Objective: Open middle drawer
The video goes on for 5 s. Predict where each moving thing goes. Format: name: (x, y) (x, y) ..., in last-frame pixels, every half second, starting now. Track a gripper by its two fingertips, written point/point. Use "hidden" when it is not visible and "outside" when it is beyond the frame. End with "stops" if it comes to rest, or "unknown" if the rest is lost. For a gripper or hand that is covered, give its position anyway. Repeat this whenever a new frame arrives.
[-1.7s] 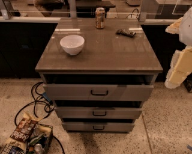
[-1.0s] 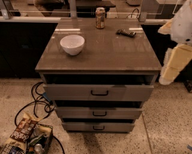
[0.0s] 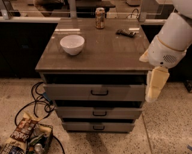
robot gripper: (150, 100)/(140, 60) (137, 111)/(131, 72) (129, 120)/(125, 83) (124, 125)/(121, 89) (120, 125)/(118, 89) (115, 132)/(115, 97) (110, 139)/(111, 105) (105, 143)/(107, 110) (99, 141)/(102, 108) (95, 139)/(97, 108) (93, 140)/(95, 109)

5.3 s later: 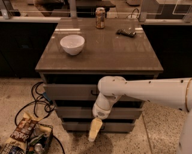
robot gripper: (91, 140)/(95, 109) (91, 144)/(94, 114) (92, 149)/(95, 119) (89, 148)/(92, 118) (88, 145)/(92, 116) (89, 143)/(93, 115) (90, 140)/(94, 114) (92, 139)/(95, 112) (93, 138)/(96, 112) (93, 140)/(96, 114) (93, 140)/(96, 114)

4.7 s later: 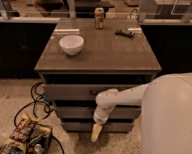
gray drawer with black handle: (98, 111) (97, 111) (96, 110) (95, 110) (93, 110) (91, 110) (89, 110) (86, 110) (86, 110) (86, 111) (86, 116)
robot gripper: (94, 140)/(96, 114) (93, 140)/(96, 114) (93, 140)/(95, 114) (93, 139)/(95, 113) (92, 138)/(94, 112) (90, 138)/(92, 112) (90, 138)/(91, 112) (88, 137)/(89, 112) (88, 134)/(89, 114) (89, 129)/(89, 117) (89, 127)/(89, 124)

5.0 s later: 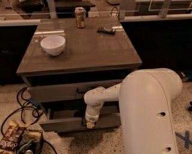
gray drawer with black handle: (86, 116) (86, 116) (86, 116) (86, 116) (87, 117) (86, 117) (87, 117) (87, 118) (87, 119) (86, 120) (86, 121)
robot gripper: (89, 127)/(89, 124) (90, 127)/(90, 124) (90, 127)/(90, 124) (90, 127)/(90, 124) (90, 128)/(90, 126) (90, 128)/(90, 126) (91, 128)/(91, 126) (91, 129)/(91, 127) (91, 131)/(91, 128) (92, 136)/(92, 133) (97, 148)/(97, 144)

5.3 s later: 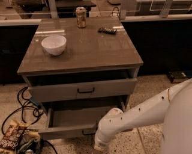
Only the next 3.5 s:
robot gripper: (97, 148)/(97, 145) (97, 150)/(97, 142) (97, 153)/(97, 137) (98, 153)/(98, 131) (99, 153)/(99, 129) (104, 153)/(106, 123) (106, 153)/(114, 115) (108, 150)/(121, 106)

